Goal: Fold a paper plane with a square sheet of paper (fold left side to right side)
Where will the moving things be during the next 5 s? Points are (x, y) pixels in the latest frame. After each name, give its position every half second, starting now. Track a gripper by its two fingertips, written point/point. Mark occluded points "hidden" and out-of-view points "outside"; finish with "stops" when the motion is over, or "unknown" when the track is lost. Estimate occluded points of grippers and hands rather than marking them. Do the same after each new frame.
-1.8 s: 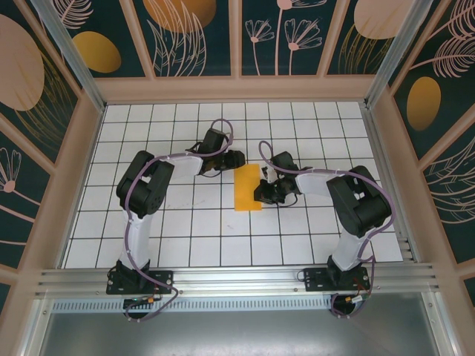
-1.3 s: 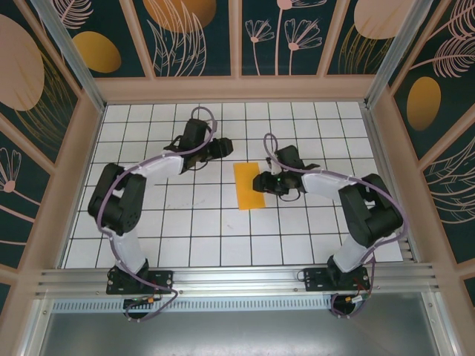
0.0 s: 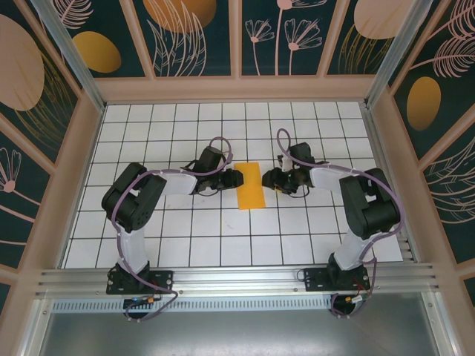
robot's left gripper: (236, 182)/(243, 181) (236, 183)/(243, 182) (236, 183)/(243, 182) (236, 183)/(243, 182) (236, 183)/(243, 182) (236, 183)/(243, 182) (236, 183)/(243, 182) (229, 177)/(240, 177) (239, 195)/(252, 200) (253, 195)/(270, 202) (251, 195)/(265, 201)
robot's right gripper: (263, 184)/(272, 188) (261, 186)/(270, 190) (259, 185)/(267, 189) (259, 190)/(267, 195) (258, 195)/(267, 200) (256, 196)/(264, 200) (253, 187)/(261, 193) (253, 183)/(260, 189) (250, 175)/(257, 181) stops

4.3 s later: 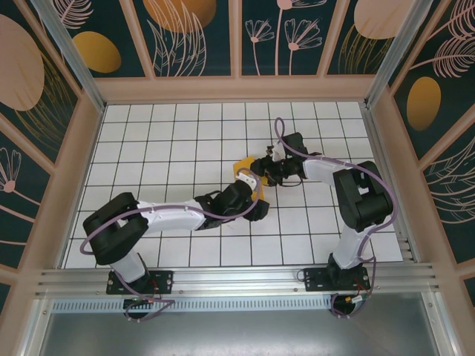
robot's left gripper: (250, 198)/(265, 205) (252, 194)/(268, 201) (252, 196)/(261, 200) (255, 197)/(256, 198) (257, 199)/(258, 199) (252, 197)/(252, 197) (251, 194)/(251, 194) (246, 195)/(246, 195) (241, 195)/(242, 196) (241, 191)/(241, 191) (242, 190)/(242, 190)
robot's right gripper: (248, 173)/(255, 179) (247, 174)/(254, 180) (248, 174)/(254, 180) (248, 174)/(255, 180) (259, 156)/(269, 165) (270, 194)/(271, 195) (262, 199)/(262, 200) stops

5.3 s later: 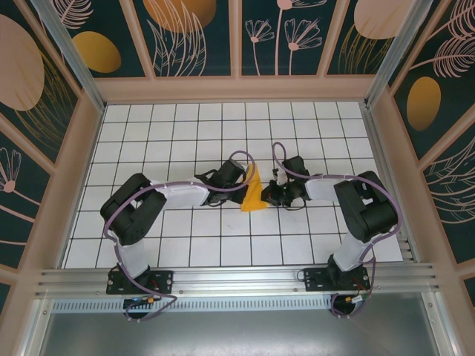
robot's left gripper: (241, 191)/(242, 191) (241, 192)/(241, 192) (239, 192)/(240, 192) (240, 193)/(240, 193) (240, 192)/(241, 192) (241, 192)/(241, 192) (241, 192)/(242, 192) (242, 192)/(242, 192) (236, 189)/(242, 191) (241, 197)/(247, 199) (248, 201)/(254, 203)
robot's right gripper: (261, 200)/(261, 200) (261, 200)/(261, 200) (260, 200)/(261, 200) (260, 200)/(260, 200) (259, 199)/(260, 200) (257, 186)/(258, 186) (250, 185)/(251, 186) (252, 187)/(253, 188) stops

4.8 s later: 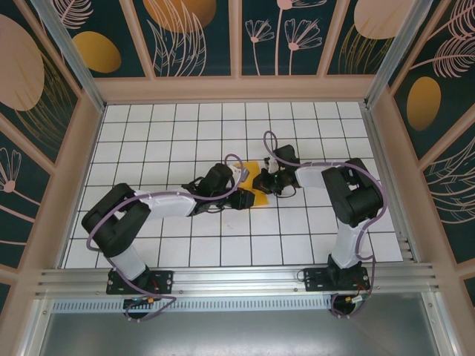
robot's left gripper: (248, 198)/(254, 199) (247, 202)/(253, 204) (246, 204)/(251, 205) (246, 205)/(250, 205) (246, 204)/(249, 205) (246, 204)/(249, 205) (246, 205)/(249, 205) (246, 204)/(249, 205) (246, 205)/(249, 205) (245, 205)/(249, 206) (242, 208)/(245, 209)
robot's right gripper: (252, 188)/(253, 188) (253, 188)/(253, 188) (255, 187)/(255, 188) (255, 191)/(255, 191) (249, 197)/(250, 197) (249, 194)/(249, 194) (250, 194)/(250, 194) (258, 185)/(259, 185) (268, 173)/(269, 173) (252, 185)/(253, 185) (254, 188)/(254, 188)

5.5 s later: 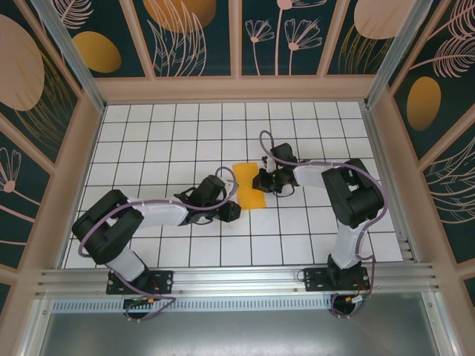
orange folded paper: (249, 186) (249, 186) (249, 186) (250, 186) (251, 186) (251, 186) (250, 185) (252, 176) (258, 142) (243, 128) (243, 125)
robot's left gripper: (236, 211)/(240, 212) (246, 203)/(249, 204) (241, 210)/(245, 211) (230, 200)/(239, 202) (236, 186)/(246, 187) (239, 186)/(241, 187) (238, 186)/(239, 186) (229, 182)/(240, 183) (217, 152)/(236, 153) (237, 149)/(246, 152) (242, 150)/(244, 151)
robot's right gripper: (253, 187)/(254, 187) (253, 187)/(254, 187) (253, 187)/(254, 187) (253, 177)/(261, 180) (266, 175)/(277, 179) (260, 181)/(271, 185) (250, 183)/(259, 187) (250, 182)/(250, 182) (266, 141)/(266, 142) (250, 132)/(250, 132) (249, 129)/(249, 129)

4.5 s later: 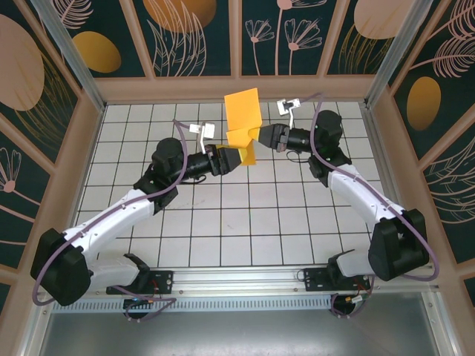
orange folded paper: (243, 128) (243, 125) (240, 128) (225, 142) (224, 168) (234, 177) (236, 178) (237, 178) (237, 179) (235, 179) (233, 179)
robot's left gripper: (237, 149)/(246, 152) (242, 150)/(244, 151) (241, 154)/(241, 154) (228, 164)/(228, 164) (218, 186)/(218, 187) (230, 194)/(236, 197) (246, 188)/(263, 194) (204, 174)/(222, 169) (206, 177)/(219, 170) (209, 178)/(221, 172) (213, 182)/(223, 177)
robot's right gripper: (250, 132)/(250, 132) (249, 129)/(249, 129) (254, 131)/(255, 131) (304, 138)/(321, 145) (328, 157)/(345, 166) (323, 163)/(340, 172) (312, 167)/(328, 175) (272, 166)/(284, 171) (244, 155)/(255, 159) (242, 157)/(252, 161) (241, 158)/(246, 159)

